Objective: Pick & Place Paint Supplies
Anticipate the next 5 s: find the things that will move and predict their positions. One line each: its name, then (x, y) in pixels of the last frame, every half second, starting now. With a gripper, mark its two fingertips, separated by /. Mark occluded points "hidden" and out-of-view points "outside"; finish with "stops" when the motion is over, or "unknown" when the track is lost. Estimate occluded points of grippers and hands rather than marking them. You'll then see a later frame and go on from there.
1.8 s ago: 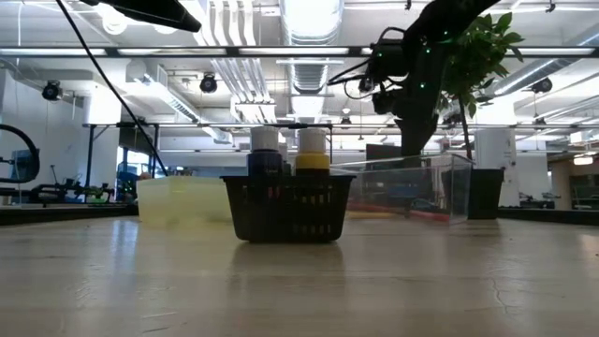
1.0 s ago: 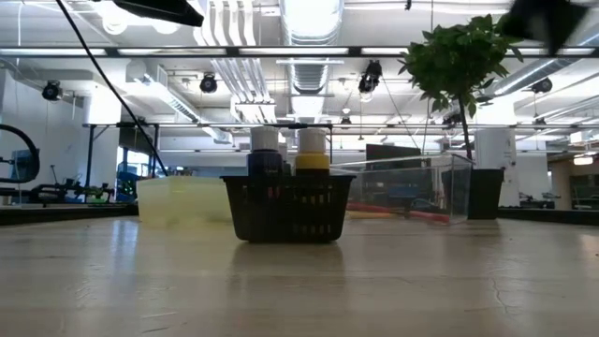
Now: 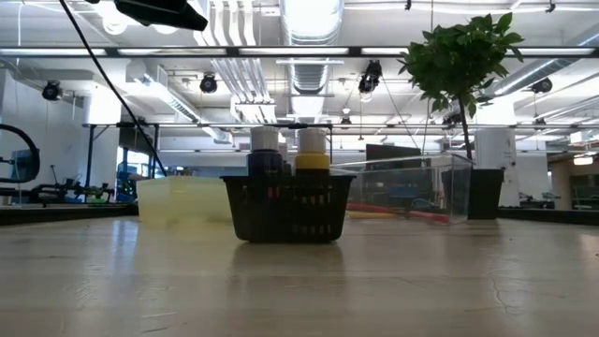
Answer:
blue-handled scissors: hidden hidden hidden hidden hidden (592, 110) (502, 108) (391, 106) (402, 127) (413, 148) (411, 184)
robot's left gripper: (206, 24)/(185, 6) (207, 20)/outside (208, 20)/outside (208, 20)/outside (208, 20)/outside (208, 19)/outside (208, 20)/outside (205, 28)/(181, 9) (200, 44)/(177, 29) (202, 40)/(179, 23) (202, 40)/(179, 23)
robot's right gripper: outside outside outside outside outside outside (421, 64)/(421, 64) (370, 98)/(370, 98) (388, 142)/(388, 142) (392, 151)/(392, 151) (392, 153)/(392, 153)

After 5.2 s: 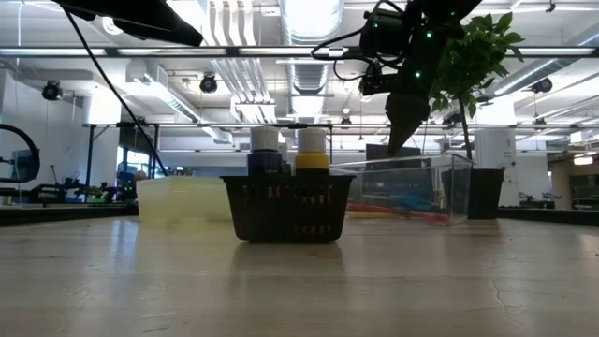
blue-handled scissors: (408, 199) (406, 207) stops
robot's left gripper: (202, 40)/(179, 24) (199, 45)/(174, 34) (171, 45)/(120, 18) (184, 71)/(148, 49) (152, 73)/(117, 53) (149, 75)/(126, 60) (153, 85)/(136, 71) (154, 90)/(137, 77) (155, 92)/(137, 80) stops
robot's right gripper: (392, 154)/(392, 152) (366, 108)/(367, 111) outside/(368, 14) outside outside outside (504, 2)/(467, 26) (542, 43)/(508, 59) (568, 40)/(531, 53) (582, 27)/(541, 43) (558, 41)/(524, 53)

